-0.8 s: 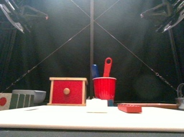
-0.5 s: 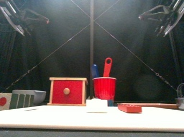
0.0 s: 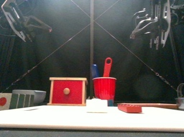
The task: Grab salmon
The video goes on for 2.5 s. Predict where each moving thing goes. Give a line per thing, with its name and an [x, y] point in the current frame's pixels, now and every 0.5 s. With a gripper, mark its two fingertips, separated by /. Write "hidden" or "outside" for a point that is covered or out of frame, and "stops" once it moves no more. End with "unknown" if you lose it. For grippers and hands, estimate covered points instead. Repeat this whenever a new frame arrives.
robot's left gripper: [47, 28]/[47, 27] [47, 31]/[46, 29] [45, 33]/[45, 32] [44, 37]/[43, 35] [42, 43]/[41, 42] [42, 45]/[41, 43]
robot's right gripper: [134, 33]/[134, 33] [134, 39]/[141, 55] [131, 62]/[141, 74] [120, 68]/[137, 80] [115, 77]/[137, 85] [112, 91]/[137, 96]

